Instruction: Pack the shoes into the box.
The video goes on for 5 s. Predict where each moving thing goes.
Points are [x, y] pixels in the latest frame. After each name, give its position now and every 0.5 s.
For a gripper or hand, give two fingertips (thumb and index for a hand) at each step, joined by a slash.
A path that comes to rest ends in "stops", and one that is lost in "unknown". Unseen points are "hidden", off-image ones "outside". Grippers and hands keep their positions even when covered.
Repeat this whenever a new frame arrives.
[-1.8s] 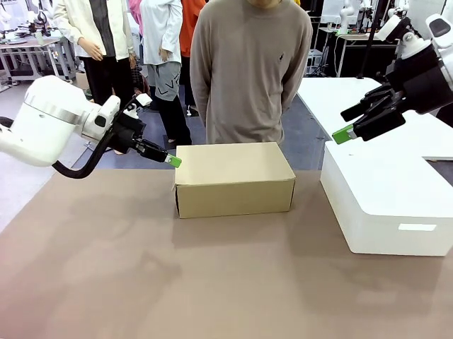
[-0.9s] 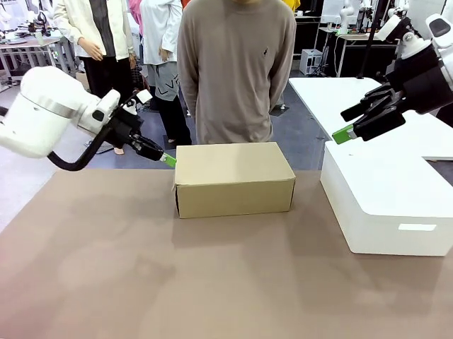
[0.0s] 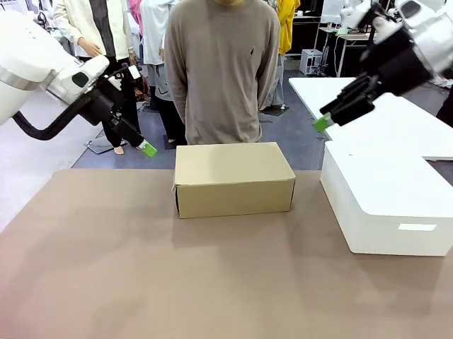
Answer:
robot's left gripper: [153, 152]/[151, 149] [142, 155]/[135, 148] [137, 159]/[129, 150] [137, 158]/[130, 149] [138, 153]/[128, 142] stops
robot's right gripper: [321, 114]/[315, 127] [293, 109]/[290, 112] [277, 113]/[276, 113] [277, 112]/[277, 112] [262, 123]/[262, 123] [246, 128]/[246, 128] [240, 143]/[239, 143] [240, 147]/[240, 147] [239, 153]/[239, 153] [237, 160]/[237, 161] [239, 150]/[239, 150]

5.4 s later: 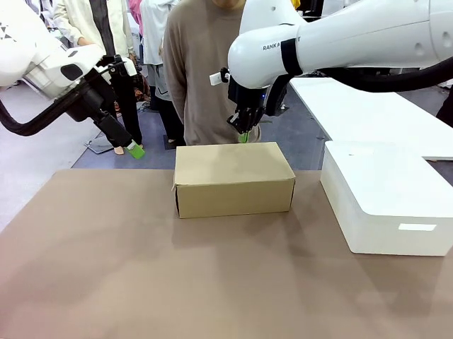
brown cardboard shoe box: [234, 179] [234, 179] [234, 179] [234, 179] [234, 179] [234, 179] [234, 179] [241, 169] [273, 119] [361, 79] [374, 121]
hand on the left: outside outside outside outside [192, 139]/[188, 145] [181, 133]/[176, 143] [184, 153]/[174, 174] [188, 145]/[180, 169] [216, 105]/[212, 137] [340, 86]/[350, 99] [368, 120]/[379, 133]
hand on the right: outside outside outside outside [285, 148]/[285, 152] [282, 144]/[287, 158] [274, 150]/[291, 168] [273, 150]/[289, 166] outside [352, 57]/[371, 52] outside
robot's right gripper: [243, 139]/[243, 139] [255, 137]/[255, 137] [289, 140]/[284, 145] [334, 152]/[318, 165] [335, 157]/[312, 172] stops

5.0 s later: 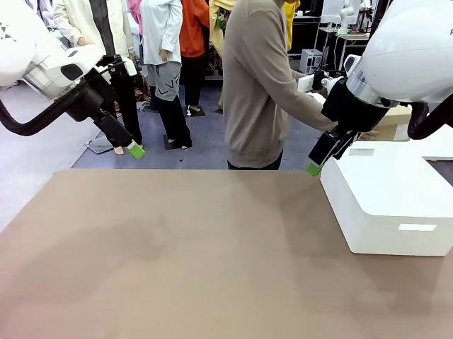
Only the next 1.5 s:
hand on the left: [368, 120]/[379, 133] [315, 137]/[319, 146] [262, 155]/[260, 160] [230, 165]/[224, 168]

